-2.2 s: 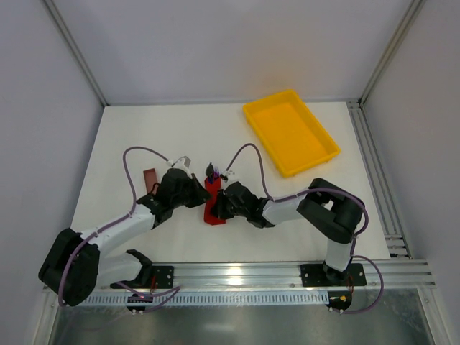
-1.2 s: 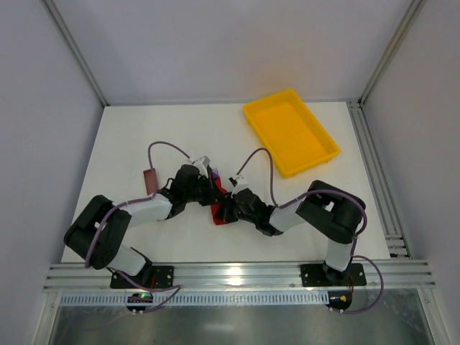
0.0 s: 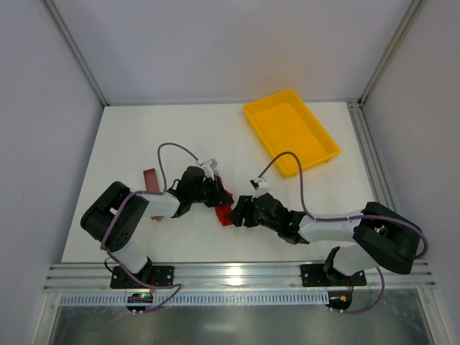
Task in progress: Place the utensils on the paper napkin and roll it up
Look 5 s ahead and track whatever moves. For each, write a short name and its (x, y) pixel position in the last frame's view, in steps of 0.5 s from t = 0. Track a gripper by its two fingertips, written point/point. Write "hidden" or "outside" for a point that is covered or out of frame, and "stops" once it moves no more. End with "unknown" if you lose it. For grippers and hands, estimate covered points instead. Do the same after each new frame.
robot's left gripper: (232, 201)/(233, 201) (234, 200)/(235, 200) (234, 200)/(235, 200) (230, 191)/(236, 191) (217, 204)/(222, 203) (220, 216)/(222, 215) (220, 219)/(222, 219) stops
robot's right gripper: (228, 215)/(240, 214) (221, 213)/(239, 211) (226, 216)/(235, 215) (228, 217)/(231, 217) (225, 217)/(227, 218) (225, 218)/(225, 218) (224, 218)/(225, 218) (224, 218)/(224, 218) (232, 219)/(235, 220) (220, 188)/(222, 188) (223, 198)/(224, 198)

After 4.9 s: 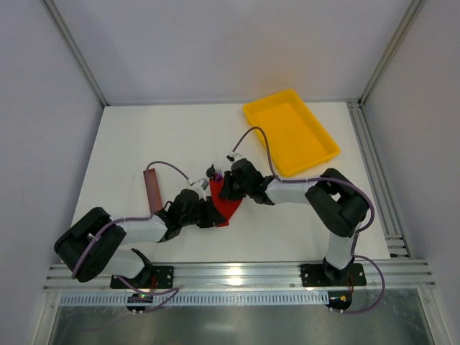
red napkin roll with utensils: (222, 199) (224, 200) (224, 201) (225, 203) (226, 204) (228, 205) (229, 206) stops
robot's left gripper: (222, 219)/(225, 219) (220, 221)/(222, 221) (217, 221)/(222, 220) (226, 204)/(231, 203) (229, 214)/(233, 214) (231, 215)/(234, 215) (230, 216)/(233, 216) (230, 216)/(233, 216) (230, 216)/(233, 216) (228, 215)/(235, 215) (206, 202)/(219, 201)
robot's right gripper: (220, 196)/(222, 196) (226, 200)/(228, 200) (229, 203)/(231, 203) (232, 206)/(234, 206) (234, 207)/(236, 207) (231, 190)/(238, 190) (229, 198)/(238, 195) (226, 198)/(234, 196) (227, 198)/(231, 197) (227, 199)/(227, 198) (228, 200)/(228, 200)

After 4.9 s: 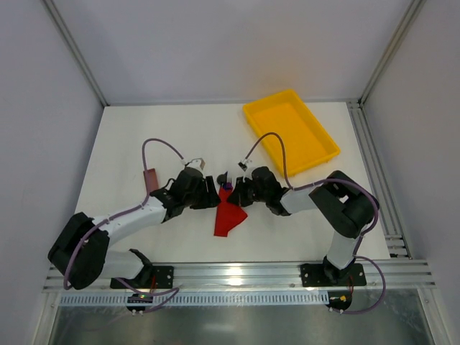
robot's left gripper: (207, 201)/(220, 200) (209, 211)/(223, 210) (210, 211)/(223, 210) (211, 214)/(223, 214) (219, 213)/(229, 214) (224, 211)/(231, 212) (226, 210)/(231, 212) (227, 212)/(231, 213) (228, 212)/(232, 213) stops

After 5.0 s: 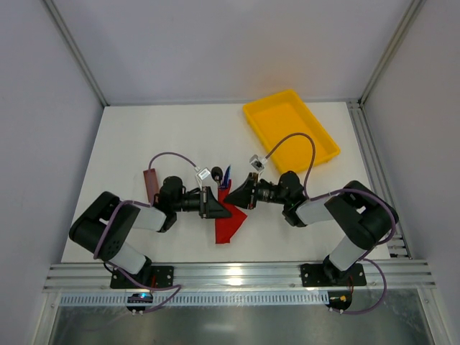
red napkin roll with utensils: (227, 210) (226, 192) (225, 181) stops
robot's left gripper: (231, 214)/(231, 214) (230, 196)/(231, 196) (228, 184)/(230, 185) (229, 183)/(230, 183) (229, 183)/(231, 183) (230, 180)/(231, 181) (229, 183)/(230, 183) (230, 182)/(232, 183) stops
robot's right gripper: (224, 198)/(224, 197) (236, 194)/(246, 184) (226, 215)/(236, 204) (221, 211)/(228, 202) (224, 210)/(225, 209) (231, 213)/(234, 209) (235, 198)/(241, 194) (224, 196)/(232, 190) (224, 193)/(233, 187) (224, 190)/(235, 183) (222, 191)/(233, 183)

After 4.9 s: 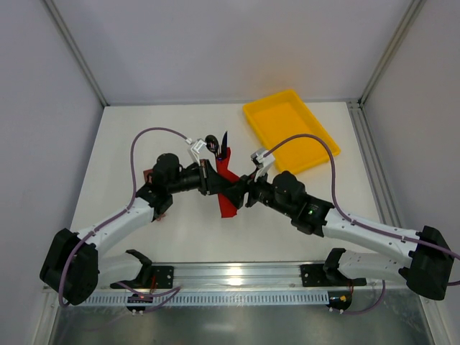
robot's left gripper: (233, 185)/(234, 185) (233, 184)/(235, 185) (233, 184)/(235, 185) (235, 184)/(236, 185) (236, 184)/(237, 184) (239, 184)/(240, 185) (238, 180)/(239, 181) (237, 180)/(238, 181) (237, 179)/(237, 180) (236, 176)/(237, 177) (233, 169)/(236, 176)
robot's right gripper: (222, 191)/(234, 183) (222, 193)/(233, 184) (222, 192)/(233, 184) (223, 198)/(234, 190) (224, 198)/(231, 193) (229, 197)/(231, 195) (226, 199)/(231, 192) (226, 196)/(228, 193) stops

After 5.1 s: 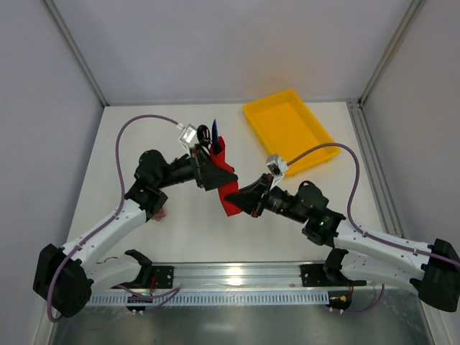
red napkin roll with utensils: (223, 172) (222, 169) (223, 168) (224, 169) (229, 166) (246, 145) (258, 139) (261, 137) (264, 140) (257, 152) (250, 159)
yellow plastic tray: (291, 133) (291, 133) (291, 133) (291, 133) (291, 133) (291, 133) (291, 133) (290, 134) (273, 143) (256, 151) (251, 154)
robot's left gripper: (234, 169)/(237, 175) (235, 170)/(237, 175) (235, 172)/(236, 174) (235, 173)/(236, 174) (237, 174)/(239, 175) (255, 146)/(257, 145) (264, 142)/(266, 141) (266, 139)/(267, 138) (270, 141)/(272, 140) (262, 153)/(264, 151) (254, 160)/(256, 158)
robot's right gripper: (225, 195)/(226, 195) (224, 192)/(225, 191) (226, 190)/(226, 190) (226, 199)/(228, 194) (237, 189)/(244, 179) (283, 153)/(296, 160) (302, 161)/(313, 172) (303, 165)/(308, 170) (291, 175)/(293, 178) (276, 185)/(278, 188) (276, 186)/(278, 189)

